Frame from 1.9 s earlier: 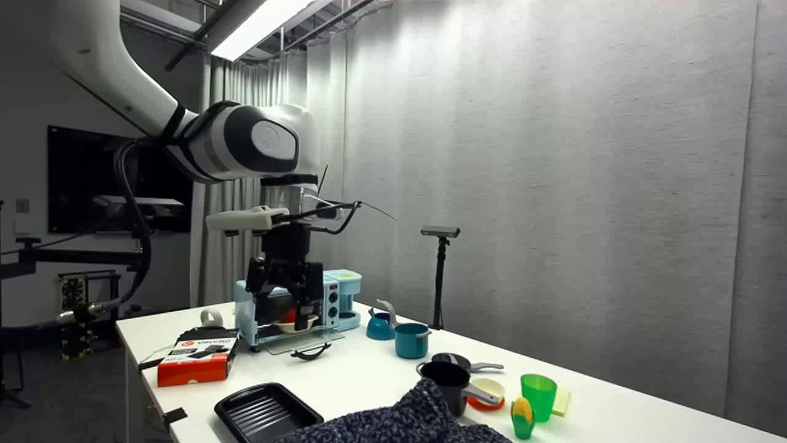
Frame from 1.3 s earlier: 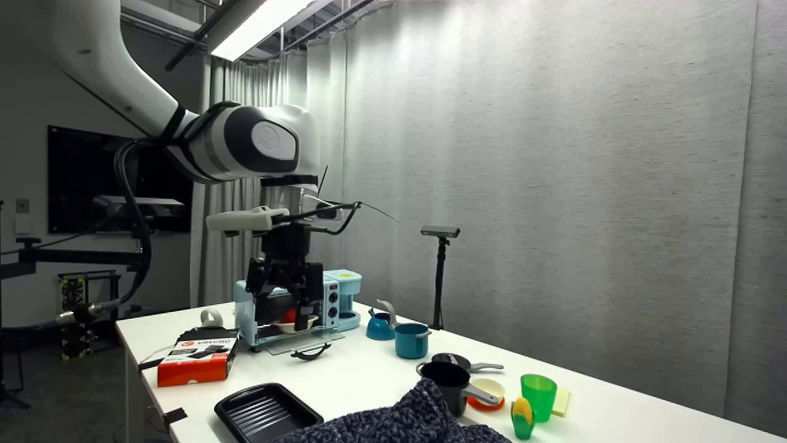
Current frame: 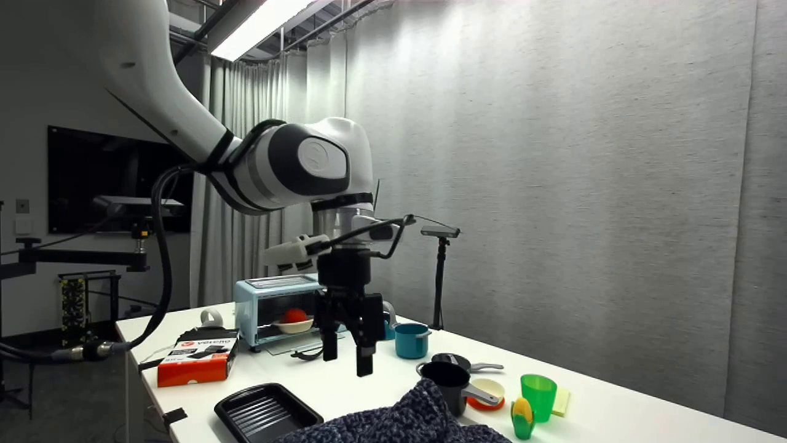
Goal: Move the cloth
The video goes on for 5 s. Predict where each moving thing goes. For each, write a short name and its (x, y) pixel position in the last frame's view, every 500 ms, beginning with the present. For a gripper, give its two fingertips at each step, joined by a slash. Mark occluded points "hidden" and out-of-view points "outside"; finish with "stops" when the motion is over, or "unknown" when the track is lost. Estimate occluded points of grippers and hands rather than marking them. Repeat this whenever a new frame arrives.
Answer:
gripper: (365, 372)/(333, 359) outside/(380, 414) outside outside outside (516, 406)/(515, 406) (497, 418)/(478, 399) outside/(406, 437) outside outside (457, 414)/(452, 409)

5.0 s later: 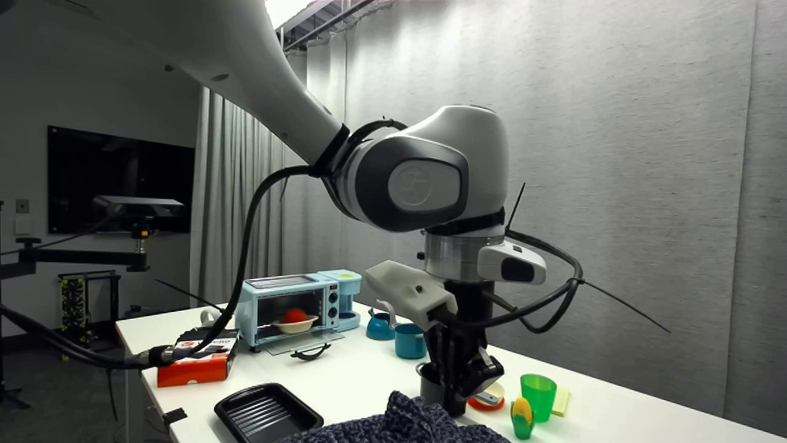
gripper: (457, 414)/(452, 409) outside/(393, 439) outside outside outside outside outside outside outside outside outside

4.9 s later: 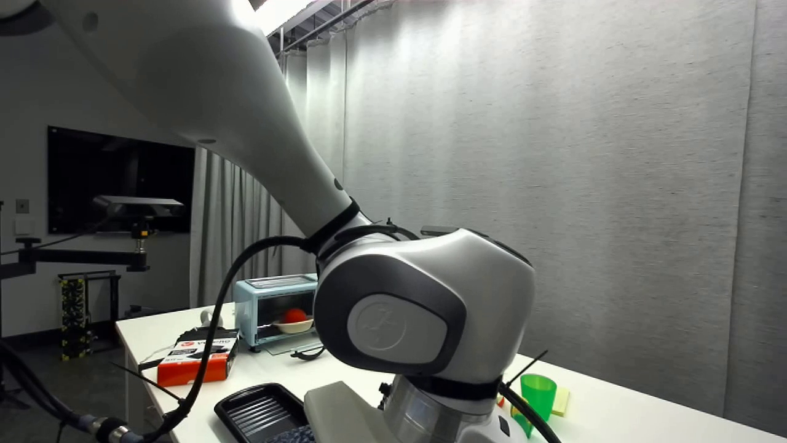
dark blue knitted cloth: (389, 433) (389, 431) (387, 431) (386, 431) (387, 431) (393, 430) (434, 424) (458, 424) (466, 427) (463, 430) (457, 433)

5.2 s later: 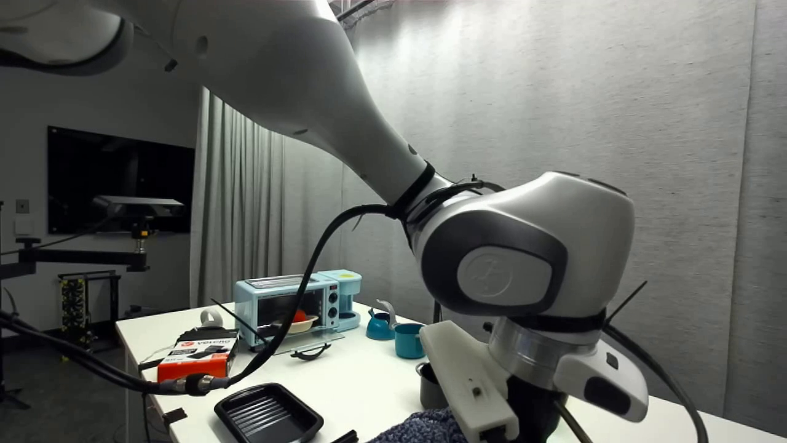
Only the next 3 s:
dark blue knitted cloth: (455, 434) (455, 436) (459, 435) (465, 435) stops

